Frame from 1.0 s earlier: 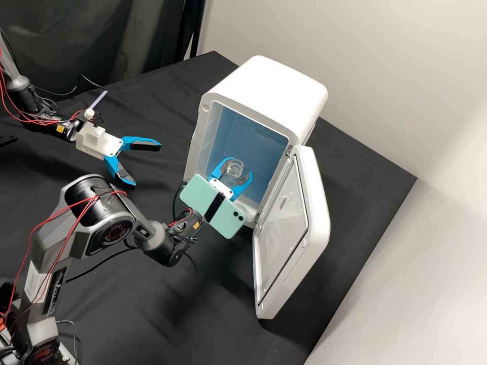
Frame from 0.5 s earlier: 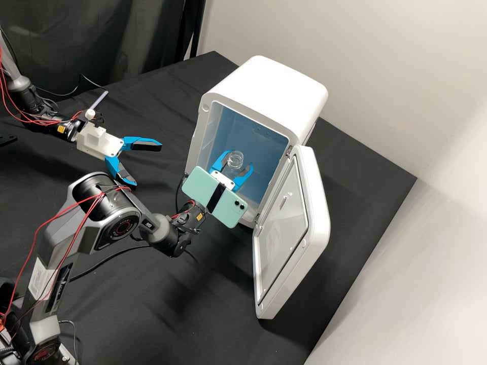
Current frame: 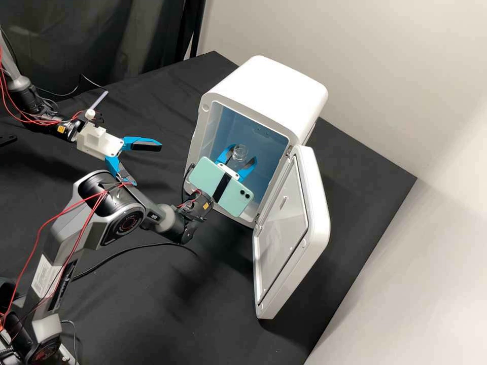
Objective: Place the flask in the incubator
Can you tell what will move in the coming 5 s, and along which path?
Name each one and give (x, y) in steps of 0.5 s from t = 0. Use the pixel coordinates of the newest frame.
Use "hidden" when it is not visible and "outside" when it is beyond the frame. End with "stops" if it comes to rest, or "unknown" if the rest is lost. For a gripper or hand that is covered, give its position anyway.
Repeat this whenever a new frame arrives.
clear glass flask: (237, 160) (232, 154) (236, 155) (246, 160) (251, 163) (249, 165) (249, 166) (249, 165) (251, 164) (249, 163) (247, 162)
robot's right gripper: (247, 170) (242, 164) (247, 165) (260, 174) (261, 176) (258, 180) (258, 180) (259, 179) (259, 178) stops

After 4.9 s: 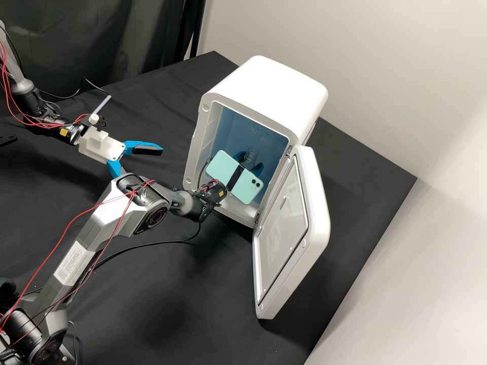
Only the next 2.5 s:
robot's right gripper: (256, 176) (256, 176) (255, 176) (249, 182) (244, 186) (243, 191)

